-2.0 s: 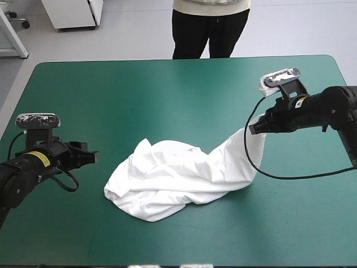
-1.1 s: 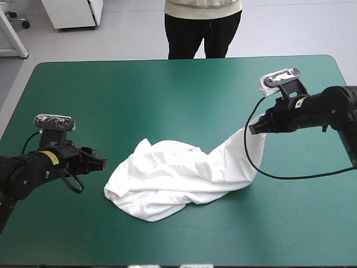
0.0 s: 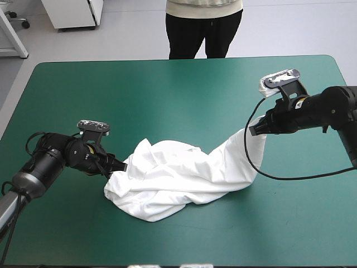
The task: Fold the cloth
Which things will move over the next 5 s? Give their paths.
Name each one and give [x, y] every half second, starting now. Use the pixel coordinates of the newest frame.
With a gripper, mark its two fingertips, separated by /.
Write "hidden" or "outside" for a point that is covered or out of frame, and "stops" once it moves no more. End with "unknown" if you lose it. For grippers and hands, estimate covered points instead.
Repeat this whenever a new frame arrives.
white T-shirt: [184, 174] [184, 174] [184, 174] [184, 174] [185, 174] [189, 166] [182, 134] [172, 105] [168, 99] [188, 142] [189, 168]
left gripper: [106, 162]/[121, 168] [109, 169]/[124, 172] [112, 174]/[125, 177] [118, 178]/[122, 179] [117, 170]/[120, 171] [115, 138]/[117, 139] [95, 88]/[98, 90] [65, 47]/[68, 51] outside [68, 58]/[70, 62] [104, 78]/[106, 81]
right gripper: [262, 118]/[264, 117] [262, 118]/[264, 117] [262, 118]/[264, 117] [262, 118]/[264, 117] [266, 120]/[268, 118] [271, 114]/[274, 112] [284, 74]/[287, 72] [307, 47]/[310, 43] outside outside [278, 61]/[281, 59]

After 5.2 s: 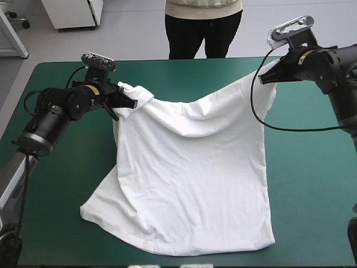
white T-shirt: [187, 175] [181, 161] [179, 156] [179, 156] [179, 156] [179, 156] [179, 156] [179, 156] [179, 156] [179, 154] [178, 133]
left gripper: [120, 87]/[122, 89] [123, 74]/[125, 76] [122, 80]/[128, 81] [103, 92]/[117, 93] [76, 127]/[92, 129] [70, 187]/[88, 189] [80, 188]/[89, 190] [86, 189]/[89, 190] [86, 189]/[89, 190] [86, 186]/[89, 187] [83, 153]/[86, 155]
right gripper: [278, 61]/[281, 59] [267, 56]/[269, 55] [259, 73]/[264, 71] [261, 79]/[276, 76] [275, 103]/[294, 98] [273, 163]/[291, 158] [273, 180]/[290, 177] [267, 199]/[283, 196] [252, 219]/[267, 216] [257, 213]/[260, 213] [264, 142]/[267, 141]

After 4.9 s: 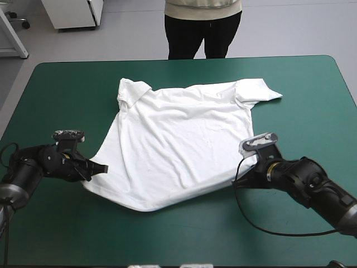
white T-shirt: [177, 143] [182, 99] [190, 60] [184, 101] [156, 115] [176, 31] [171, 70] [178, 97] [180, 116] [181, 132] [182, 140]
left gripper: [86, 173]/[89, 174] [71, 87]/[74, 89] [2, 5]/[5, 8] outside [42, 0]/[46, 2] outside [102, 86]/[104, 87] [108, 134]/[110, 134] [101, 163]/[103, 163] [92, 187]/[95, 188] [88, 209]/[90, 210]
right gripper: [256, 164]/[259, 162] [291, 68]/[294, 66] outside outside outside outside [249, 56]/[251, 55] [256, 127]/[258, 126] [267, 171]/[269, 171] [276, 204]/[278, 203] [280, 215]/[283, 214]

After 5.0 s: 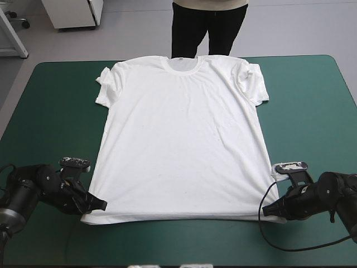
white T-shirt: [182, 141] [182, 142] [182, 142] [182, 142] [182, 142] [182, 142] [183, 140] [184, 136] [185, 131] [184, 120] [182, 107]
left gripper: [88, 210]/[90, 211] [82, 206]/[95, 207] [85, 179]/[102, 180] [94, 140]/[109, 140] [100, 119]/[112, 119] [103, 121]/[109, 121] [102, 114]/[105, 115] [98, 100]/[100, 100] [93, 85]/[95, 86] [84, 69]/[87, 70] [74, 52]/[77, 53]
right gripper: [281, 216]/[283, 215] [274, 209]/[287, 207] [270, 183]/[286, 181] [266, 147]/[282, 145] [261, 125]/[275, 123] [255, 120]/[267, 118] [255, 109]/[264, 108] [261, 92]/[267, 91] [268, 76]/[271, 74] [272, 62]/[275, 60] [276, 50]/[279, 48]

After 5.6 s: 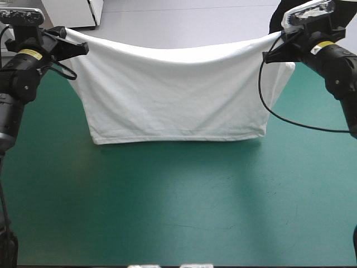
white T-shirt: [180, 91] [180, 68] [183, 106] [183, 122] [183, 135] stops
left gripper: [62, 31]/[65, 33] [77, 48]/[79, 50] [96, 121]/[99, 122] [95, 148]/[97, 149] [92, 169]/[95, 170] [89, 169]/[96, 170] [77, 153]/[92, 152] [67, 135]/[78, 133] [82, 146]/[93, 146] [89, 142]/[96, 142] [100, 135]/[103, 135]
right gripper: [281, 35]/[283, 32] [269, 44]/[272, 43] [261, 120]/[263, 118] [264, 150]/[267, 149] [267, 172]/[270, 171] [266, 168]/[274, 168] [266, 147]/[281, 146] [270, 126]/[285, 122] stops

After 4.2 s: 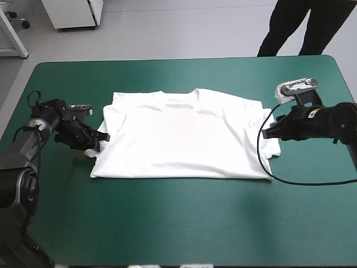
left gripper: [87, 150]/[98, 150] [90, 138]/[95, 139] [112, 136]/[115, 137] [130, 145]/[133, 146] [124, 140]/[134, 143] [110, 129]/[124, 134] [102, 125]/[116, 131] [97, 124]/[112, 130] [94, 128]/[108, 133] [91, 132]/[105, 137] [90, 148]/[104, 152]
right gripper: [270, 126]/[285, 122] [270, 126]/[285, 123] [270, 128]/[285, 125] [270, 131]/[285, 128] [268, 132]/[282, 130] [270, 140]/[283, 139] [267, 143]/[277, 141] [261, 140]/[266, 139] [237, 147]/[240, 147] [234, 145]/[244, 144] [242, 144]/[257, 141]

